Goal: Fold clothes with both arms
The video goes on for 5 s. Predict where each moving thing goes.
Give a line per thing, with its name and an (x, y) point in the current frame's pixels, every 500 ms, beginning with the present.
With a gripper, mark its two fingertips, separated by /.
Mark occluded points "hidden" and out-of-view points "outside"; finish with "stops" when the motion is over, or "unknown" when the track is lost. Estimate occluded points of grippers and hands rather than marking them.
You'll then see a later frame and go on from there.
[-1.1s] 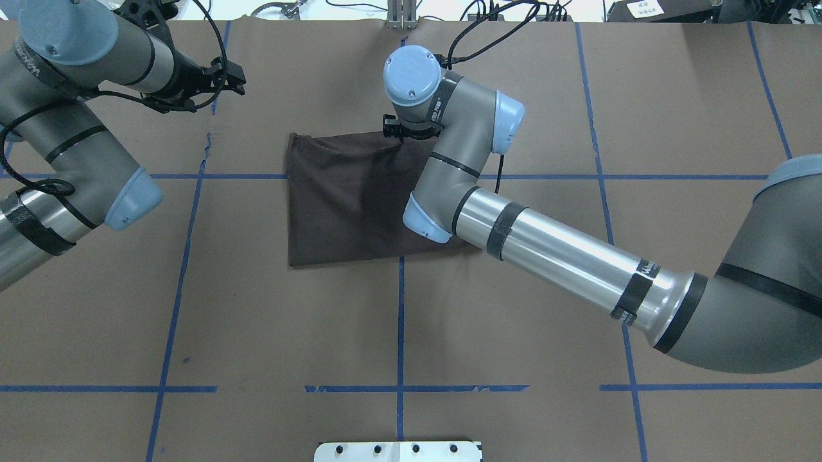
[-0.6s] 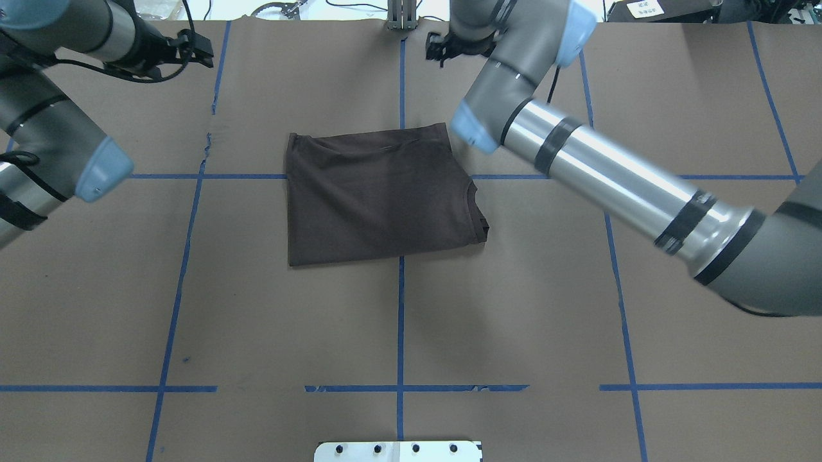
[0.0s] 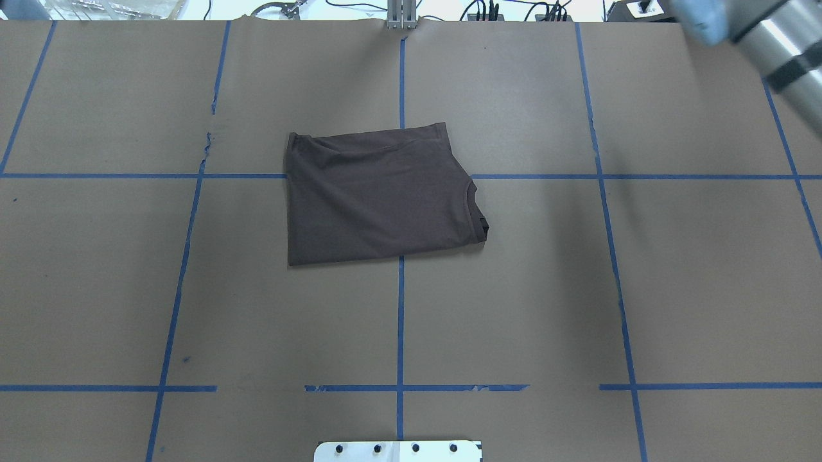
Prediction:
robot's right gripper: (652, 10)/(704, 0) outside outside outside outside outside stops

